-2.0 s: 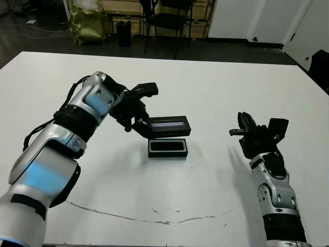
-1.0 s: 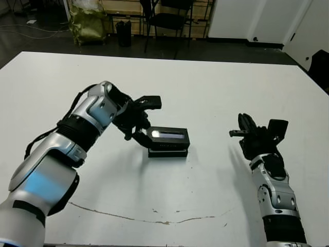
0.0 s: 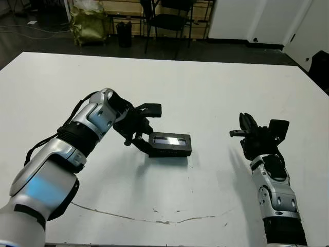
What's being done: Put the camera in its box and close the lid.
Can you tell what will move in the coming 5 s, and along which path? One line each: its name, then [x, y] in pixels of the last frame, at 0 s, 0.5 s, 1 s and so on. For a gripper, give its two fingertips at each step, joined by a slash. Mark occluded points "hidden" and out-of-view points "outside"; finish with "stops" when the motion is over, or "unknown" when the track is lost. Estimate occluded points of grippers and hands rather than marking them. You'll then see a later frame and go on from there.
black box lid with window: [170, 145] [173, 143] [174, 143] [171, 141] [170, 140] [169, 139] [165, 135] [162, 132] [171, 125] [172, 128] [170, 134]
left gripper: [154, 153]/[155, 137] [157, 151]/[156, 137] [158, 151]/[157, 137] [157, 151]/[154, 136] [156, 150]/[153, 136] [154, 149]/[152, 134] [151, 146]/[149, 131] [148, 143]/[145, 128] [155, 137]/[154, 121] [156, 137]/[156, 121] [154, 142]/[156, 126]
right gripper: [241, 113]/[246, 113] [240, 115]/[245, 114] [239, 115]/[244, 115] [238, 116]/[243, 115] [238, 117]/[242, 116] [237, 117]/[242, 117] stops

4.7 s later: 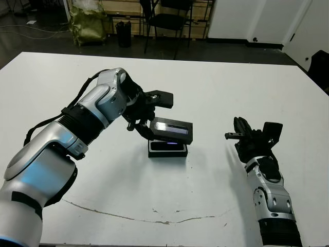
black box lid with window: [171, 131] [170, 136] [170, 139] [170, 139] [171, 139] [171, 141] [171, 144] [169, 144] stops
left gripper: [154, 139]/[156, 123] [153, 144]/[155, 128] [153, 148]/[155, 132] [154, 148]/[155, 133] [155, 148]/[156, 132] [155, 150]/[157, 134] [155, 153]/[157, 137] [153, 154]/[153, 138] [151, 158]/[150, 141] [150, 160]/[150, 139] [151, 155]/[151, 131]

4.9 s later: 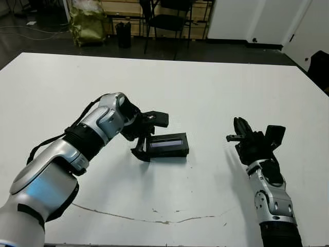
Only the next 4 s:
left gripper: [150, 161]/[152, 137] [157, 132]/[150, 107] [142, 104]/[130, 88] [107, 90]/[98, 88] [98, 93]/[94, 92] [99, 91]/[96, 90] [98, 88]/[94, 88] [94, 92]/[90, 91] [91, 96]/[87, 95]
right gripper: [235, 118]/[240, 117] [233, 115]/[238, 114] [220, 106]/[225, 105] [193, 103]/[198, 100] [178, 119]/[182, 116] [176, 132]/[179, 129] [190, 127]/[194, 124] [222, 113]/[227, 111] [244, 107]/[249, 106]

